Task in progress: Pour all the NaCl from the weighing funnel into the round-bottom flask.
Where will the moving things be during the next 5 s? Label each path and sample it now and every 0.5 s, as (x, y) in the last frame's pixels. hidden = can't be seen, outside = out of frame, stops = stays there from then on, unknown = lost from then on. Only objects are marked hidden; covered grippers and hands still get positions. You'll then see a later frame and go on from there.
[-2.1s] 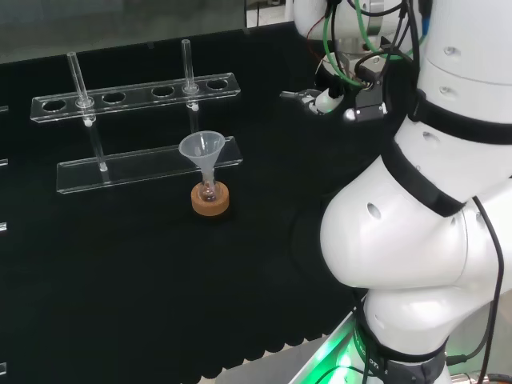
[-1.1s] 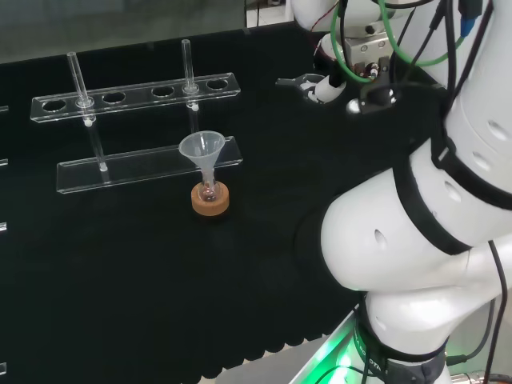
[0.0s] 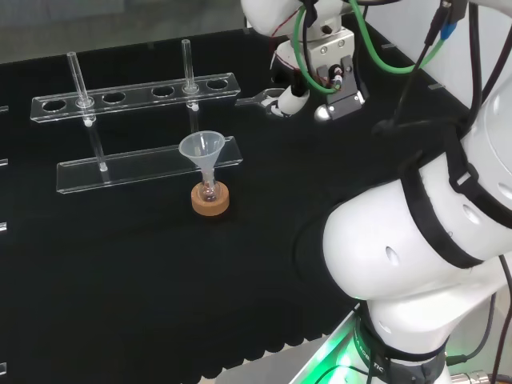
clear glass weighing funnel: (264, 98) (251, 105) (244, 111) (240, 115) (238, 118) (236, 119) (234, 119) (232, 119) (228, 121) (224, 123) (222, 123)
robot's hand: (282, 109) (270, 112) (261, 118) (257, 122) (256, 124) (253, 123) (252, 120) (252, 120) (247, 122) (243, 121) (241, 119)

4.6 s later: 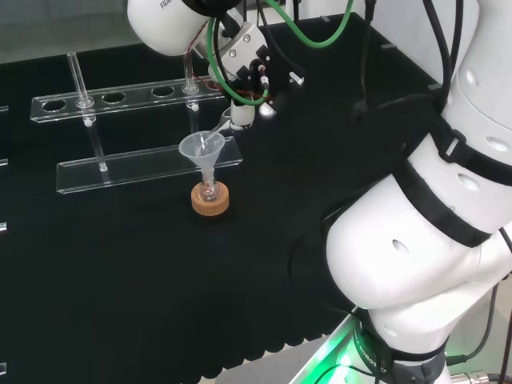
clear glass weighing funnel: (223, 123) (222, 123) (220, 123) (220, 123) (220, 123) (220, 123) (217, 123) (218, 119) (214, 120) stops
robot's hand: (244, 120) (241, 118) (240, 119) (242, 119) (239, 117) (243, 117) (237, 116) (239, 112) (235, 112) (231, 113) (237, 113)

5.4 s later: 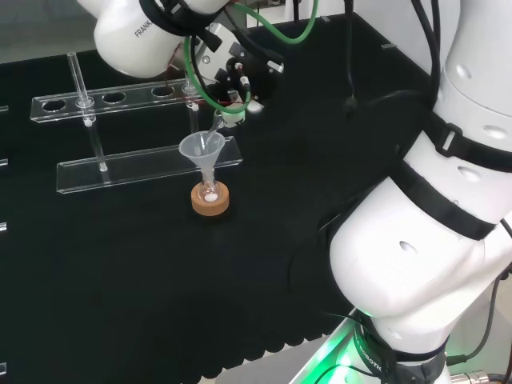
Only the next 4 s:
clear glass weighing funnel: (217, 122) (216, 123) (216, 123) (211, 122) (216, 118) (225, 112) (230, 108) (236, 104) (241, 101)
robot's hand: (237, 113) (235, 113) (235, 112) (229, 110) (238, 111) (244, 109) (247, 110) (256, 110) unknown

